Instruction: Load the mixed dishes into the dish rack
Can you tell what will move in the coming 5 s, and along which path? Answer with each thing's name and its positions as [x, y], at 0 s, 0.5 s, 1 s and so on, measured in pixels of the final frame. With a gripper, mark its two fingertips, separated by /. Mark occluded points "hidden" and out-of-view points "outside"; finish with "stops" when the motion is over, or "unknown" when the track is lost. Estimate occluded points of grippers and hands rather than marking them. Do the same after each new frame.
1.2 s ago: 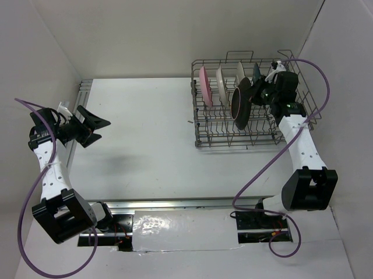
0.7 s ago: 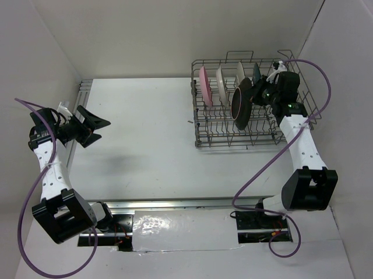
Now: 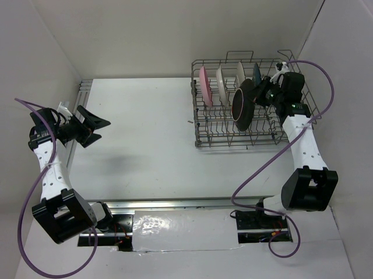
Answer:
black plate: [244, 105] [245, 103] [244, 106] [244, 106] [244, 106] [244, 106] [243, 105] [244, 90] [246, 82] [240, 74] [235, 71]
robot's right gripper: [246, 94]/[247, 94] [248, 91]/[249, 92] [247, 95]/[248, 96] [247, 95]/[248, 96] [246, 95]/[247, 95] [246, 94]/[246, 95] [244, 94]/[245, 94] [245, 80]/[246, 80] [246, 72]/[247, 72] [239, 65]/[240, 65] [234, 61]/[235, 61]

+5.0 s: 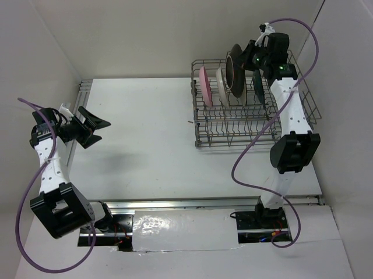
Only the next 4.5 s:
black plate: [235, 71] [234, 75] [235, 76] [234, 76] [234, 76] [236, 81] [232, 84] stops
robot's left gripper: [101, 137]/[109, 123] [101, 138]/[109, 124] [101, 138]/[109, 124] [101, 138]/[109, 124] [101, 138]/[110, 124] [101, 138]/[110, 124] [102, 138]/[110, 124] [102, 138]/[110, 124] [105, 135]/[114, 123] [119, 135]/[129, 125]
robot's right gripper: [234, 61]/[235, 61] [232, 66]/[233, 66] [233, 66]/[234, 66] [233, 66]/[233, 66] [233, 66]/[234, 67] [236, 72]/[237, 72] [231, 65]/[238, 68] [227, 56]/[240, 60] [246, 71]/[268, 78] [249, 121]/[270, 130]

